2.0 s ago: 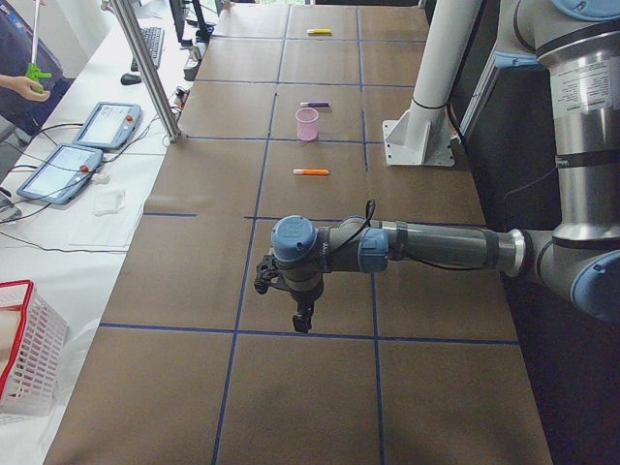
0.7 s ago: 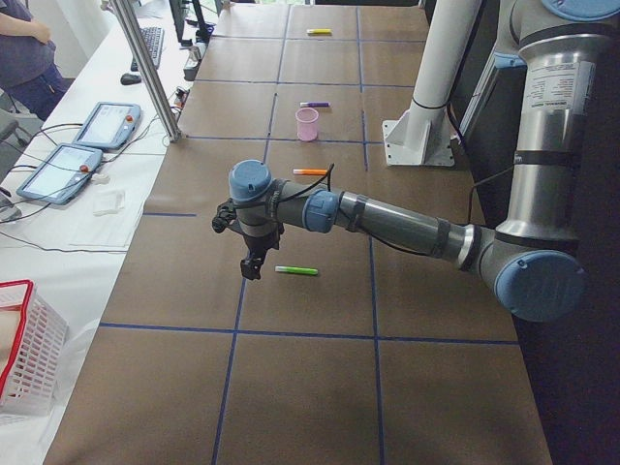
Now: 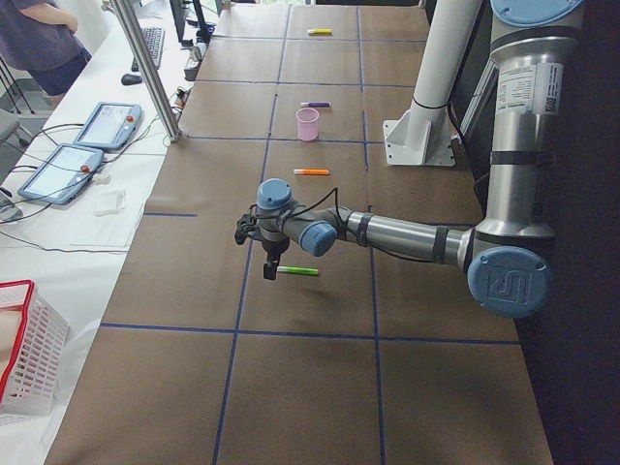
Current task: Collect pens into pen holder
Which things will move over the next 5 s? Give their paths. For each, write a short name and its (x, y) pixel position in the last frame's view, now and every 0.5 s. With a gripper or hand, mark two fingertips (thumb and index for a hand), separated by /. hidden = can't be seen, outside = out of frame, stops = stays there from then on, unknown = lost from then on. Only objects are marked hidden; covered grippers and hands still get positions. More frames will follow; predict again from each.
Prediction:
green pen: (296, 270) (296, 270) (296, 270) (289, 254) (282, 237) (276, 204) (271, 139) (285, 108) (297, 103) (302, 107) (305, 115)
hand on the left: outside outside (102, 39)/(99, 46) (101, 27)/(97, 34) (100, 16)/(96, 23) (98, 11)/(94, 18) (94, 16)/(90, 24) (63, 27)/(63, 35) (46, 41)/(48, 49) (44, 54)/(45, 61) (43, 61)/(44, 68)
robot's left gripper: (272, 278)/(281, 253) (282, 279)/(289, 256) (287, 278)/(291, 262) (289, 277)/(292, 267) (287, 266)/(289, 261) (262, 199)/(265, 196) (259, 125)/(262, 122) (286, 102)/(289, 99) (290, 100)/(292, 97) (299, 102)/(302, 99) (300, 99)/(310, 85)

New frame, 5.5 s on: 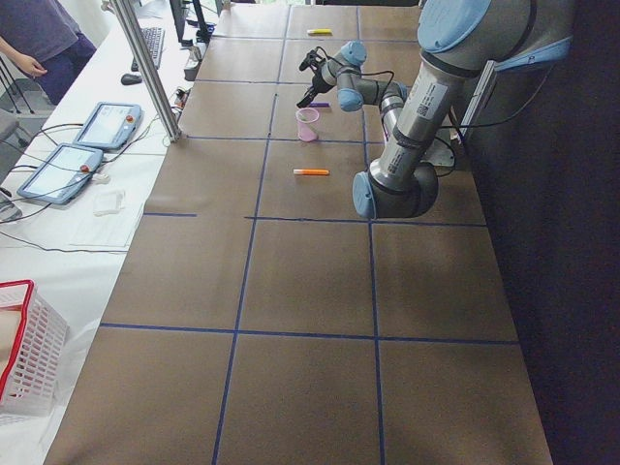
yellow pen: (319, 32) (319, 32) (319, 32) (319, 32) (319, 32) (317, 32) (310, 29) (294, 22) (285, 25) (281, 30) hidden
green-handled reacher tool: hidden hidden hidden hidden hidden (80, 40) (55, 54) (56, 55) (50, 54) (43, 56) (39, 63)
hand on the left: (43, 68)/(44, 75) (38, 71)/(39, 78) (39, 72)/(40, 78) (42, 72)/(43, 78) (39, 75)/(39, 81) (42, 72)/(40, 80) (51, 64)/(47, 73) (51, 65)/(47, 74) (44, 62)/(40, 70) (37, 59)/(32, 67) (34, 63)/(29, 71)
hand on the right: outside outside outside outside outside (85, 28)/(90, 31) (76, 31)/(82, 33) (76, 33)/(83, 34) (76, 34)/(82, 36) (69, 36)/(74, 40) (54, 41)/(56, 46)
robot's left gripper: (295, 116)/(306, 101) (282, 145)/(295, 129) stops
robot's right gripper: (324, 5)/outside (322, 12)/(321, 4) (316, 23)/(315, 17) (315, 31)/(313, 24) (316, 33)/(314, 28) (316, 33)/(315, 31) (309, 31)/(308, 29) (294, 22)/(292, 21) (279, 24)/(277, 23) (278, 45)/(277, 44) (286, 77)/(286, 75)

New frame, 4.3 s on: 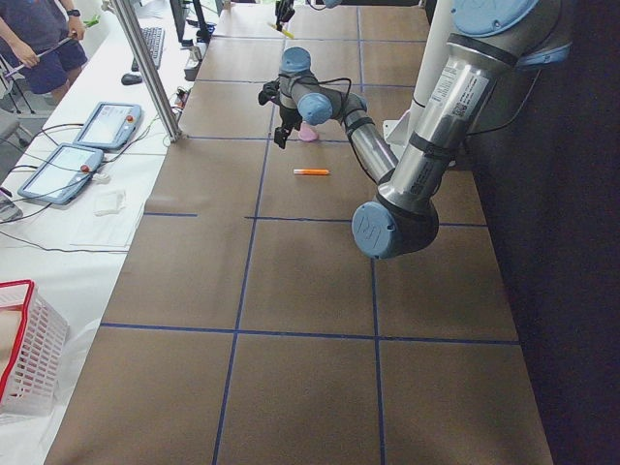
green-handled reacher tool: (45, 53) (40, 61) (36, 68) (31, 76) (27, 87) (23, 98) (19, 108) (22, 109) (25, 110) (26, 113) (21, 122)
hand on the left: (38, 58)/(33, 66) (35, 62)/(30, 70) (32, 66)/(28, 74) (29, 70)/(25, 78) outside outside outside outside outside outside (15, 115)/(18, 125)
hand on the right: (75, 35)/(80, 38) (59, 39)/(62, 44) (44, 44)/(44, 51) (28, 48)/(25, 57) (30, 56)/(30, 64) (33, 63)/(36, 71) (35, 70)/(41, 78) outside outside outside (10, 72)/(15, 77)
robot's left gripper: (283, 148)/(297, 132) (283, 149)/(297, 132) (283, 149)/(297, 132) (283, 148)/(297, 132) (283, 149)/(297, 132) (294, 155)/(304, 137) (300, 165)/(306, 150) (302, 171)/(305, 158) (302, 175)/(305, 164) (303, 174)/(305, 169) (304, 175)/(305, 170)
robot's right gripper: (278, 36)/(276, 35) (283, 68)/(282, 66) (293, 90)/(292, 88) (298, 101)/(298, 99) (302, 106)/(301, 100) (299, 93)/(298, 82) (291, 69)/(291, 59) (292, 55)/(290, 46) stops

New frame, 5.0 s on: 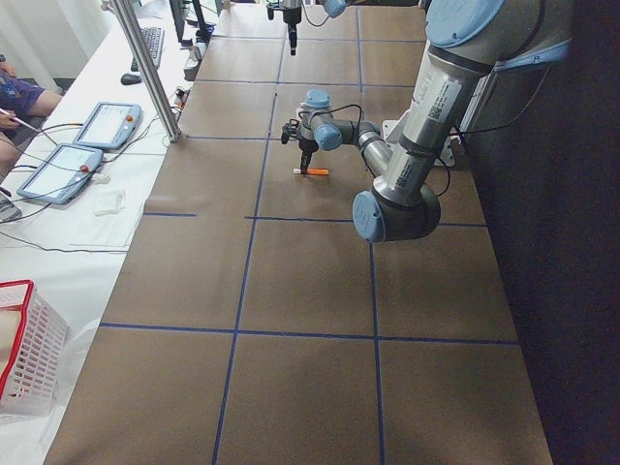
orange pen: (311, 171) (311, 165) (310, 158) (307, 138) (298, 91) (298, 95) (301, 104) (304, 114) (306, 121) (306, 121) hidden
green-handled reacher tool: (21, 122) (25, 112) (29, 102) (36, 94) (50, 87) (55, 86) (55, 85) (54, 85) (55, 82) (60, 74) (63, 72)
hand on the left: (15, 115)/(18, 125) (22, 108)/(28, 118) (30, 101)/(37, 110) (42, 97)/(48, 105) (60, 100)/(63, 105) outside outside outside outside (68, 84)/(72, 88) outside
hand on the right: (10, 72)/(15, 77) (23, 70)/(32, 72) (37, 68)/(48, 67) (46, 67)/(59, 64) outside outside outside outside (74, 78)/(80, 75) (69, 78)/(77, 78) outside
robot's left gripper: (304, 175)/(305, 170) (304, 174)/(305, 171) (304, 169)/(305, 166) (296, 124)/(297, 121) (291, 91)/(292, 87) (290, 93)/(292, 90) (295, 97)/(298, 94) (297, 100)/(300, 97) (295, 101)/(306, 89) (292, 103)/(304, 88) (287, 129)/(298, 113)
robot's right gripper: (293, 55)/(291, 45) (293, 55)/(291, 45) (293, 55)/(291, 45) (292, 55)/(291, 45) (293, 54)/(291, 44) (293, 54)/(291, 44) (293, 54)/(292, 44) (293, 54)/(292, 44) (293, 54)/(292, 44) (293, 55)/(292, 45) (298, 67)/(300, 56)

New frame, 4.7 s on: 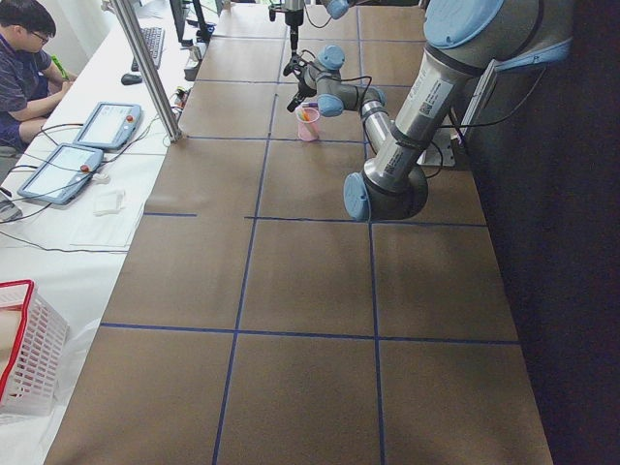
purple pen: (315, 105) hidden hidden hidden hidden hidden hidden hidden hidden (292, 71) hidden
robot's left gripper: (290, 110)/(302, 95) (287, 138)/(297, 122) (287, 155)/(296, 138) (288, 156)/(296, 139) (288, 157)/(296, 139) (288, 156)/(296, 138) (288, 157)/(296, 139) (288, 156)/(297, 138) (288, 158)/(296, 140) (288, 166)/(296, 148) (286, 176)/(296, 159)
robot's right gripper: (294, 56)/(293, 46) (301, 76)/(304, 65) (309, 97)/(311, 87) (314, 104)/(315, 94) (316, 107)/(317, 98) (318, 107)/(318, 101) (319, 107)/(319, 102) (320, 107)/(320, 104) (312, 100)/(312, 97) (295, 77)/(295, 75) (293, 77)/(294, 76)

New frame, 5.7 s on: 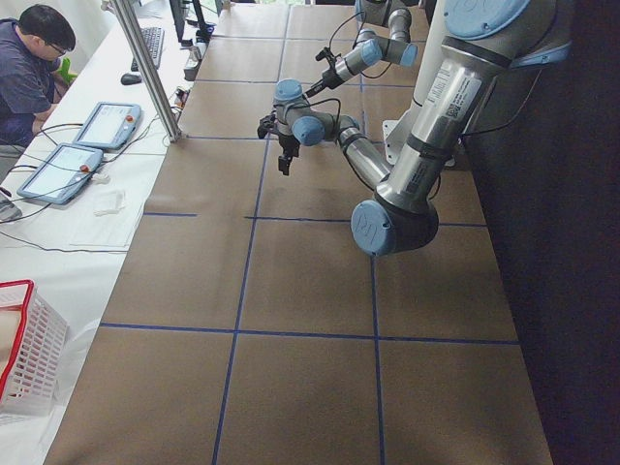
robot's left gripper: (287, 175)/(296, 158) (287, 175)/(296, 158) (287, 175)/(297, 158) (287, 174)/(297, 158) (287, 174)/(296, 157) (279, 175)/(287, 158) (253, 190)/(263, 170) (233, 226)/(247, 203) (247, 280)/(260, 251) (270, 314)/(279, 282) (276, 316)/(286, 284)
robot's right gripper: (300, 98)/(301, 97) (301, 106)/(303, 104) (301, 109)/(304, 105) (303, 106)/(309, 97) (300, 98)/(305, 87) (297, 78)/(298, 66) (290, 48)/(286, 37) (295, 12)/(288, 2) outside outside outside

